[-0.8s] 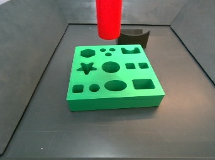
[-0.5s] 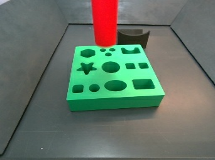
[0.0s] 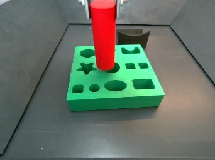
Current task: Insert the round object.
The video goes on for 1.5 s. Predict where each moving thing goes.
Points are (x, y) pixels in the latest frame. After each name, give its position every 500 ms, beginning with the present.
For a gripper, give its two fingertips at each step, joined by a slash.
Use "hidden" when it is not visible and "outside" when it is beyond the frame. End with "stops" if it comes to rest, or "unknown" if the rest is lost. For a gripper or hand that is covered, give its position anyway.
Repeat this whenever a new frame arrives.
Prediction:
red cylinder: (104, 34) (106, 39) (110, 46) (114, 52)
gripper: (89, 19)/(117, 19) (93, 25)/(119, 26) (98, 33)/(122, 34) (103, 40)/(126, 41)

